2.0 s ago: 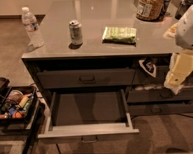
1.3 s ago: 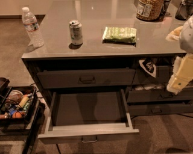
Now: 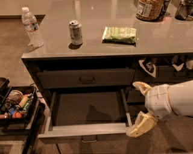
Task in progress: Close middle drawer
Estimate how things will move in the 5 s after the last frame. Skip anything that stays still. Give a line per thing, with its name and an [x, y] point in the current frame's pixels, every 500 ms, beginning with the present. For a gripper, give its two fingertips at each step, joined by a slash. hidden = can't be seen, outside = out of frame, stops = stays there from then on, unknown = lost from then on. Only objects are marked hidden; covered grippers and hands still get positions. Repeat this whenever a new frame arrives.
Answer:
robot gripper: [133, 84]/[128, 134] [126, 89]/[125, 139] [119, 105]/[123, 148] [114, 117]/[120, 153] [110, 122]/[114, 153] [107, 127]/[108, 153] [104, 136]/[103, 149] [104, 142]/[104, 146] [104, 146]/[104, 147] [103, 149]/[103, 151] [103, 149]/[103, 151]

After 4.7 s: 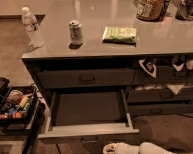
gray drawer with metal handle: [88, 117] [88, 117] [88, 117] [88, 116] [88, 114] [88, 111] [88, 110] [88, 106] [88, 104] stops
robot gripper: [103, 150]/[103, 152] [103, 149]/[103, 151] [102, 148]/[102, 150] [102, 141]/[102, 143] [101, 137]/[101, 138] [100, 133]/[100, 135] [100, 129]/[100, 131] [100, 121]/[100, 123] [101, 116]/[101, 118] [101, 117]/[101, 119] [104, 119]/[104, 121]

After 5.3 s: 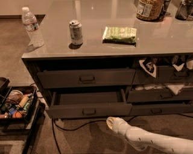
gray drawer with metal handle: [88, 103] [88, 103] [88, 102] [88, 100] [88, 99] [88, 98] stops
robot gripper: [107, 120]/[107, 122] [109, 116]/[108, 118] [109, 112]/[109, 114] [108, 108]/[108, 110] [107, 106]/[107, 107] [107, 103]/[106, 105] [106, 100]/[106, 101] [106, 100]/[105, 102] [106, 101]/[105, 103] [107, 109]/[107, 111] [111, 117]/[110, 119]

